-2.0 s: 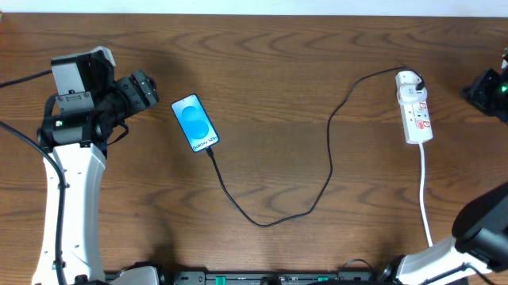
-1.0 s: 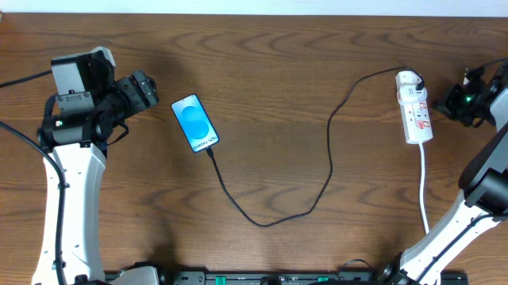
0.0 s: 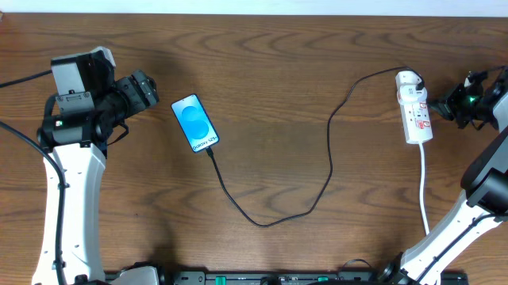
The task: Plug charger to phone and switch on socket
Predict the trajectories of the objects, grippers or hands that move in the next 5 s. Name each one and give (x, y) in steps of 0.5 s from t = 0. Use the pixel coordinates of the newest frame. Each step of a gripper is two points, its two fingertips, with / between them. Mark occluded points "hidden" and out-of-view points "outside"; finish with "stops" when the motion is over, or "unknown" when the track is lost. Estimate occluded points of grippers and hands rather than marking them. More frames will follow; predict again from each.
robot's right gripper: (428, 102)/(428, 102) (423, 101)/(423, 101) (423, 101)/(423, 101) (423, 101)/(423, 101) (423, 101)/(423, 101) (421, 102)/(421, 102) (420, 107)/(420, 107) (431, 105)/(431, 105) (485, 71)/(485, 71) (443, 93)/(443, 93) (429, 104)/(429, 104)

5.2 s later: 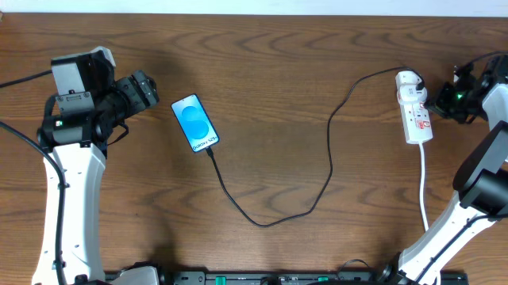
robot's right gripper: (426, 104)/(426, 104) (423, 103)/(423, 103) (422, 103)/(422, 103) (421, 103)/(421, 103) (421, 103)/(421, 103) (420, 103)/(420, 103) (419, 105)/(419, 105) (420, 103)/(420, 103) (423, 98)/(423, 98) (443, 85)/(444, 86) (417, 70)/(429, 71)

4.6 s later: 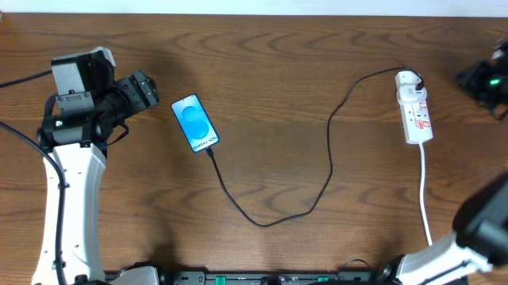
robot's left gripper: (120, 95)/(153, 80) (120, 95)/(153, 80) (120, 95)/(153, 80) (120, 95)/(153, 80) (120, 95)/(153, 80) (120, 95)/(153, 81) (120, 95)/(153, 81) (120, 95)/(153, 81) (120, 95)/(152, 81) (119, 91)/(162, 94) (130, 141)/(172, 148)
robot's right gripper: (461, 72)/(463, 73) (395, 81)/(415, 80) (378, 121)/(422, 115) (383, 107)/(429, 99) (383, 109)/(435, 98) (368, 158)/(414, 152) (366, 164)/(412, 159) stops

